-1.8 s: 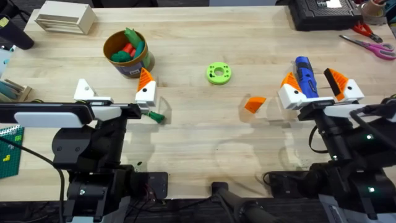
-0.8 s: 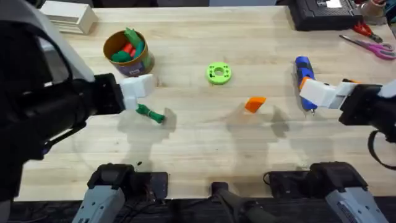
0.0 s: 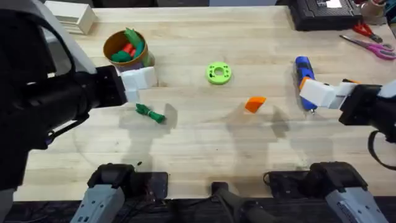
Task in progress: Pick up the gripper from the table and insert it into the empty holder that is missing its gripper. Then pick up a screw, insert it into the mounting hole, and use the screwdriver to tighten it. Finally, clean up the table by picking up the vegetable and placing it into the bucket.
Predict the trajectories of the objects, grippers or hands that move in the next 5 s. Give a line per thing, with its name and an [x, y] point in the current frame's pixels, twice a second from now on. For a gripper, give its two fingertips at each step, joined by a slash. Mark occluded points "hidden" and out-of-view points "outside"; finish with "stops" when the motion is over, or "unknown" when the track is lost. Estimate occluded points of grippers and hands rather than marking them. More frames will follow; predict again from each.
orange gripper finger: [255, 104] [255, 104] [255, 104] [255, 104] [255, 104] [255, 104] [255, 104] [254, 103] [246, 88] [214, 75] [179, 92]
left gripper: [104, 81]/[152, 73] [116, 64]/[180, 76] [134, 76]/[188, 89] [134, 76]/[188, 89] [143, 78]/[195, 98] [153, 81]/[201, 107] [162, 83]/[208, 116] stops
right gripper: [304, 78]/[343, 79] [304, 78]/[343, 79] [304, 78]/[343, 79] [304, 78]/[343, 79] [284, 90]/[314, 85] [265, 102]/[284, 90] [246, 114]/[255, 96] [249, 109]/[255, 99] [244, 89]/[246, 85] [216, 74]/[217, 74] [187, 88]/[191, 94]

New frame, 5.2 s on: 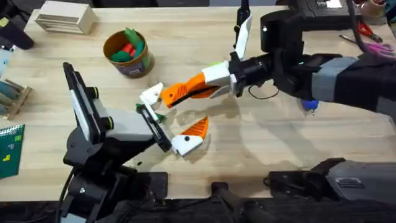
orange gripper finger: [175, 94] [167, 95] [160, 90] [163, 92] [167, 93] stops
left gripper: [161, 82]/[208, 116] [160, 82]/[207, 114] [153, 80]/[202, 107] [165, 83]/[205, 110] [176, 85]/[207, 114] [186, 87]/[209, 116] stops
right gripper: [183, 89]/[187, 95] [173, 90]/[177, 96] [161, 84]/[165, 90] [172, 72]/[185, 78] [183, 60]/[205, 65] [194, 53]/[219, 57] [203, 66]/[215, 67] [208, 76]/[211, 74] [200, 74]/[203, 72] [193, 71]/[195, 70] [181, 71]/[184, 70]

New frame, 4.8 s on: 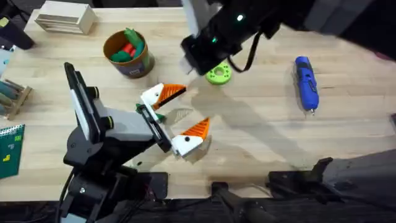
orange gripper finger: [170, 94] [170, 94] [170, 94] [170, 94] [170, 94] [170, 94] [170, 95] [170, 94] [172, 97] [177, 102] [181, 105]
small black screw: hidden hidden hidden hidden hidden hidden hidden [157, 94] [159, 98] [163, 104] [166, 108]
left gripper: [186, 87]/[209, 116] [186, 87]/[209, 116] [186, 87]/[209, 116] [186, 87]/[209, 116] [186, 87]/[209, 116] [186, 87]/[209, 116] [186, 88]/[209, 116] [186, 88]/[209, 116] [188, 91]/[206, 113] [192, 96]/[201, 107] [196, 100]/[197, 102]
right gripper: [188, 70]/[191, 69] [171, 72]/[174, 71] [156, 91]/[158, 90] [155, 95]/[158, 94] [155, 95]/[158, 94] [155, 95]/[158, 94] [148, 101]/[162, 90] [151, 95]/[175, 78] [180, 96]/[208, 79] [219, 108]/[249, 92] [262, 108]/[292, 95]

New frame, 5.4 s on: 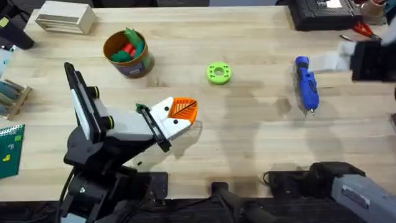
blue electric screwdriver: [307, 84] [307, 84] [307, 84] [316, 73] [350, 45] [291, 39] [222, 43] [158, 48] stops
right gripper: [308, 69]/[331, 67] [300, 68]/[325, 66] [292, 75]/[313, 72] [307, 59]/[322, 57] [349, 15]/[366, 13] [294, 5]/[311, 0] [216, 17]/[234, 2] [139, 31]/[160, 4] stops

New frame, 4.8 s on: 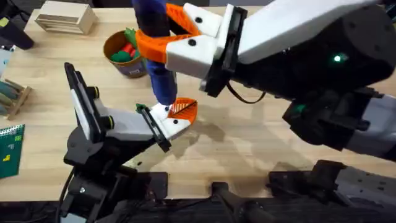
orange gripper finger: [181, 105] [181, 105] [181, 105] [181, 105] [181, 105] [181, 105] [181, 105] [181, 105] [181, 105] [174, 100] [164, 90]
small black screw: [166, 108] [166, 108] [166, 108] [166, 108] [166, 108] [166, 108] [166, 108] [166, 108] [166, 108] [161, 100] [151, 91]
blue electric screwdriver: [157, 50] [155, 47] [153, 50] [152, 45] [150, 36] [158, 38] [215, 51] hidden hidden hidden [284, 75]
left gripper: [196, 100]/[197, 102] [196, 100]/[197, 102] [196, 100]/[197, 102] [196, 100]/[197, 102] [196, 100]/[197, 102] [196, 100]/[197, 102] [196, 100]/[197, 102] [196, 100]/[197, 102] [196, 100]/[197, 102] [191, 94]/[203, 109] [180, 83]/[205, 110]
right gripper: [137, 33]/[158, 6] [135, 31]/[156, 4] [133, 35]/[154, 7] [131, 26]/[153, 6] [127, 9]/[154, 1] [137, 20]/[160, 0] [200, 47]/[212, 24] [272, 73]/[274, 60] [265, 94]/[269, 55] [243, 98]/[251, 57] [254, 76]/[239, 50]

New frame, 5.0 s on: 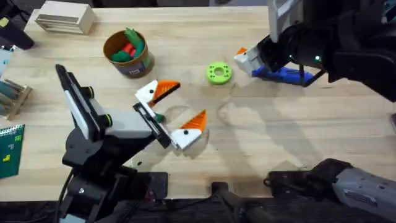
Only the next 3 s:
orange gripper finger: [164, 90] [122, 82] hidden hidden hidden hidden hidden
green toy vegetable: [150, 113] [150, 113] [150, 113] [151, 113] [150, 106] [139, 70] [111, 37]
left gripper: [180, 83]/[205, 110] [131, 76]/[166, 75] [129, 76]/[161, 84] [138, 94]/[158, 102] [144, 102]/[150, 105] [133, 67]/[139, 66] [106, 35]/[113, 34]

